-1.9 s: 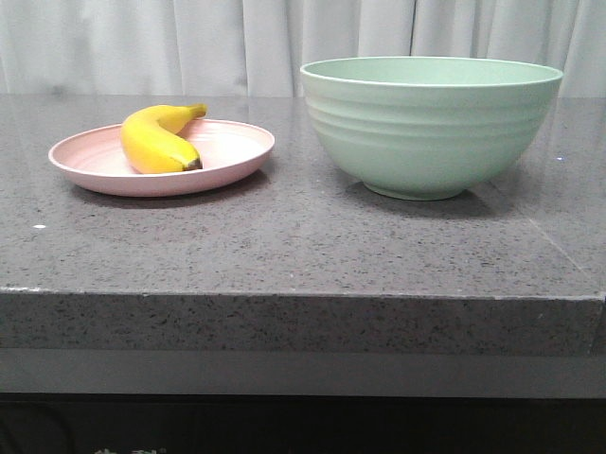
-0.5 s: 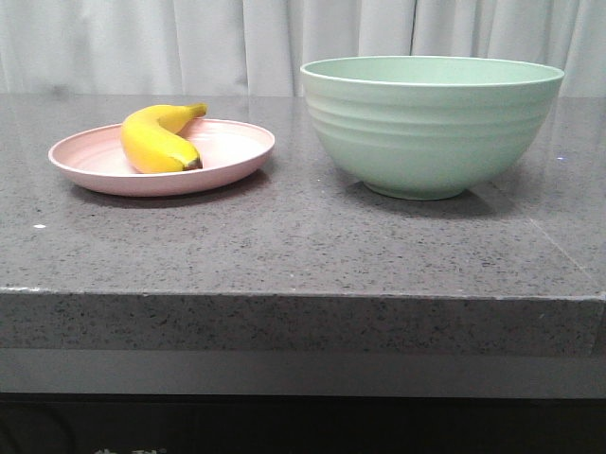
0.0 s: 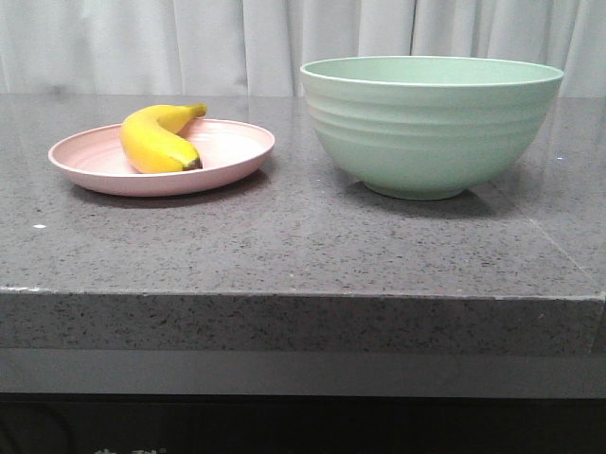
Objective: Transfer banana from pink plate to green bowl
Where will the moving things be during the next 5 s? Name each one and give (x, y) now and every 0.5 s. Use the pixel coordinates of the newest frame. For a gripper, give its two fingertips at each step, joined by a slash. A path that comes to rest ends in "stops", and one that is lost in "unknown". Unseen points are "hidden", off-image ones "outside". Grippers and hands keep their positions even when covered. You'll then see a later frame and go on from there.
yellow banana: (159, 138) (159, 138) (159, 138) (159, 138) (159, 138) (159, 138) (159, 138) (185, 118) (172, 36) (185, 10) (211, 6)
left gripper: outside outside outside (21, 19)/(140, 8) (65, 90)/(177, 88) (88, 150)/(192, 154) (110, 164)/(199, 163) (129, 138)/(194, 143) (112, 46)/(183, 56) outside outside

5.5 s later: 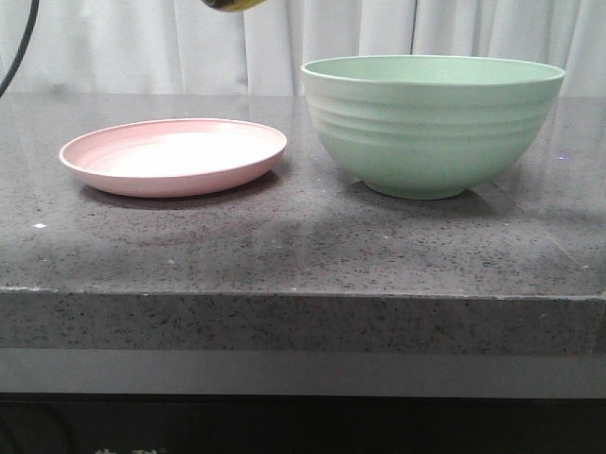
yellow banana: (237, 3) (237, 2) (237, 1) (239, 3) (241, 5) hidden (407, 9) (431, 54) (448, 87) stops

